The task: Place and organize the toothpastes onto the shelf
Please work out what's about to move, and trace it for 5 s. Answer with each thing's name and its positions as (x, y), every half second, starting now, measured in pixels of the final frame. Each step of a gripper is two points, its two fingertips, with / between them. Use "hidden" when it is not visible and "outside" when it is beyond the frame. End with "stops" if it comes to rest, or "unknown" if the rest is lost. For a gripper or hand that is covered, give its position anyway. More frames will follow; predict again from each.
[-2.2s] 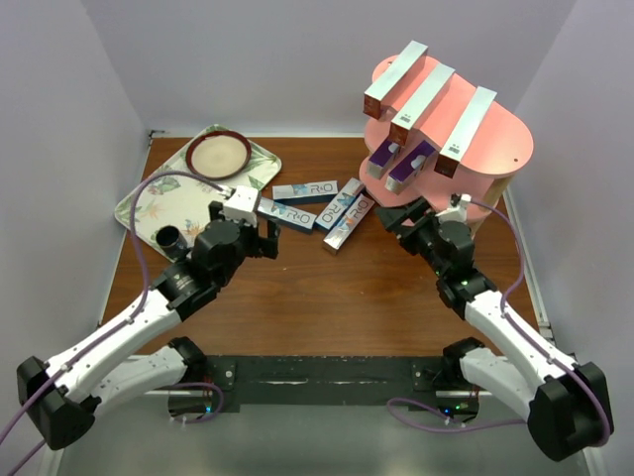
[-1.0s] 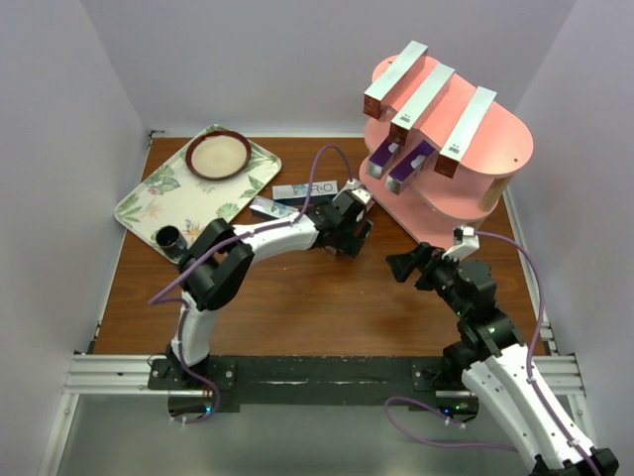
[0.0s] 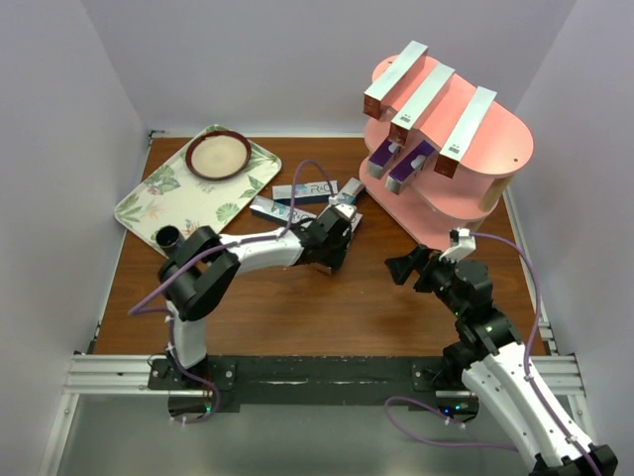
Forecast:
purple toothpaste box: (340, 241) (333, 241) (322, 234) (324, 227) (322, 225) (325, 227) (327, 227) (327, 226) (358, 232) (406, 236) (439, 224)
robot's left gripper: (324, 254)/(339, 261) (320, 262)/(334, 264) (324, 259)/(332, 253) (331, 252)/(335, 243) (330, 251)/(335, 241) (334, 252)/(338, 242) (335, 254)/(339, 244) (337, 256)/(343, 243) (316, 250)/(327, 237) (260, 229)/(286, 221) (216, 224)/(252, 218)
robot's right gripper: (387, 260)/(413, 264) (376, 263)/(400, 263) (345, 278)/(367, 269) (314, 278)/(341, 263) (311, 272)/(337, 258) (320, 257)/(346, 248) (316, 259)/(340, 249) (325, 252)/(339, 247) (359, 255)/(373, 251) (399, 259)/(415, 256) (442, 251)/(459, 250)

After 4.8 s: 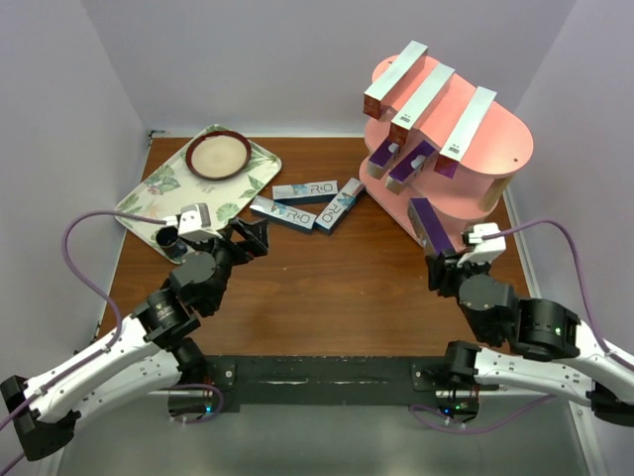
purple toothpaste box: (432, 230) (448, 216) (444, 209) (442, 203) (447, 197) (451, 192) (453, 188) (455, 186) (451, 190) stops
robot's left gripper: (232, 226)/(265, 219) (199, 226)/(237, 218) (191, 228)/(230, 220) (188, 229)/(226, 220) (186, 229)/(225, 220) (186, 229)/(225, 220) (185, 229)/(223, 219) (186, 230)/(224, 221) (187, 230)/(225, 221) (195, 229)/(233, 222) (264, 218)/(301, 225)
robot's right gripper: (428, 254)/(445, 252) (444, 241)/(462, 242) (427, 230)/(444, 234) (425, 221)/(440, 226) (431, 210)/(445, 216) (432, 203)/(446, 210) (434, 200)/(448, 206) (434, 192)/(454, 202) (430, 195)/(467, 209) (415, 230)/(452, 232) (413, 249)/(449, 246)

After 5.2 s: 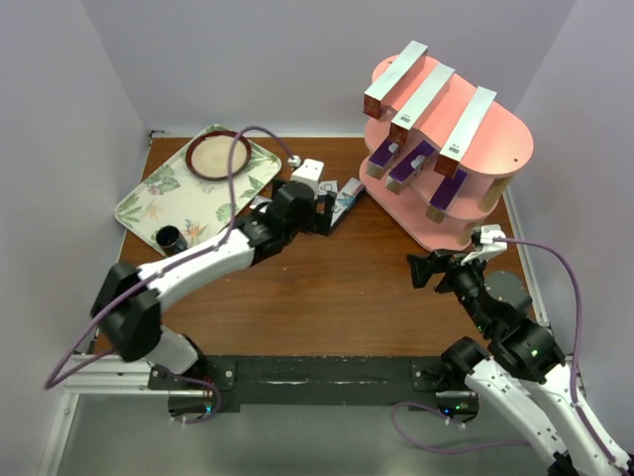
blue toothpaste box: (339, 205) (339, 206) (340, 206) (336, 211) (349, 201) (363, 190) (375, 181) (380, 177) (381, 173) stops
robot's left gripper: (293, 205)/(327, 215) (313, 208)/(340, 224) (321, 211)/(340, 223) (314, 223)/(330, 233) (322, 233)/(335, 241) (341, 217)/(351, 222) (355, 196)/(364, 198) (361, 198)/(369, 196) (362, 198)/(373, 192) (353, 202)/(369, 194) (353, 201)/(364, 195)

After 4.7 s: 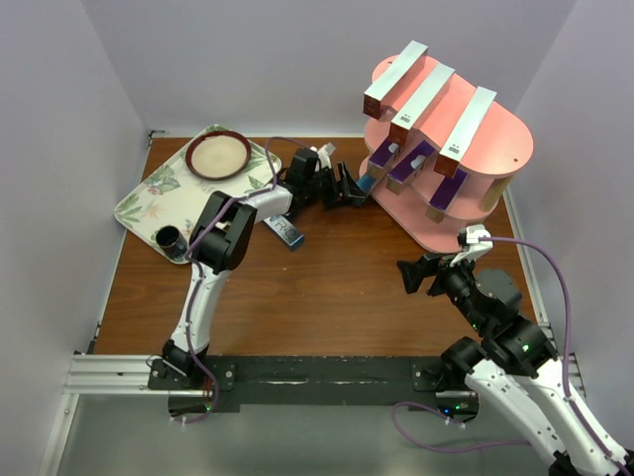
blue toothpaste box: (303, 192) (303, 192) (303, 192) (303, 192) (303, 192) (303, 192) (303, 192) (303, 192) (317, 184) (324, 209) (362, 221)
robot's left gripper: (351, 203)/(365, 196) (356, 195)/(364, 190) (352, 188)/(362, 182) (302, 171)/(327, 173) (275, 186)/(303, 195) (273, 193)/(301, 203) (278, 199)/(301, 210) (283, 205)/(296, 214) (293, 201)/(307, 208) (305, 227)/(317, 230) (345, 247)/(353, 248)

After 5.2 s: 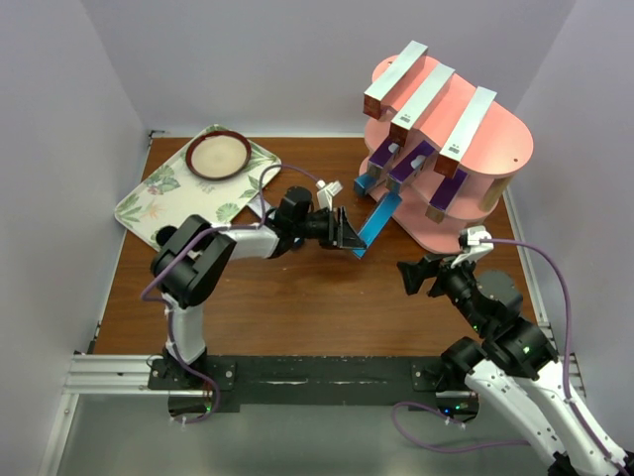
blue toothpaste box: (376, 225) (385, 210) (391, 207) (397, 207) (399, 203) (397, 202) (397, 200) stops
robot's left gripper: (357, 246)/(365, 245) (371, 232)/(378, 228) (377, 232)/(384, 227) (384, 230)/(391, 224) (385, 227)/(396, 217) (379, 235)/(392, 224) (379, 232)/(389, 224) (380, 210)/(391, 203) (378, 212)/(391, 205) (373, 220)/(391, 210) (355, 221)/(377, 213)

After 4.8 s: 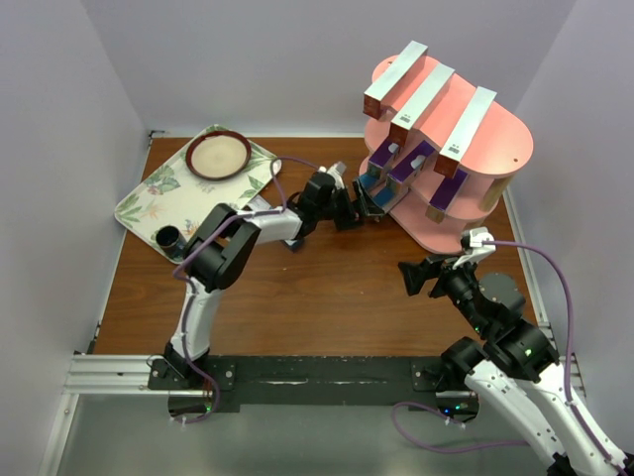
blue toothpaste box: (278, 225) (278, 225) (278, 225) (278, 225) (278, 225) (282, 232) (293, 235) (307, 245) (310, 244) (312, 244) (318, 249)
robot's left gripper: (363, 222)/(383, 212) (316, 215)/(344, 209) (251, 232)/(282, 221) (257, 227)/(285, 213) (262, 229)/(283, 218) (270, 233)/(284, 226) (286, 238)/(298, 230) (305, 248)/(314, 241) (308, 244)/(317, 238) (311, 249)/(319, 242) (305, 254)/(321, 241)
robot's right gripper: (400, 262)/(433, 254) (393, 266)/(425, 256) (392, 267)/(423, 256) (390, 268)/(421, 256) (390, 268)/(421, 256) (385, 271)/(414, 257) (355, 280)/(379, 264) (308, 291)/(336, 272) (301, 276)/(330, 267) (299, 274)/(323, 268) (318, 276)/(329, 273)

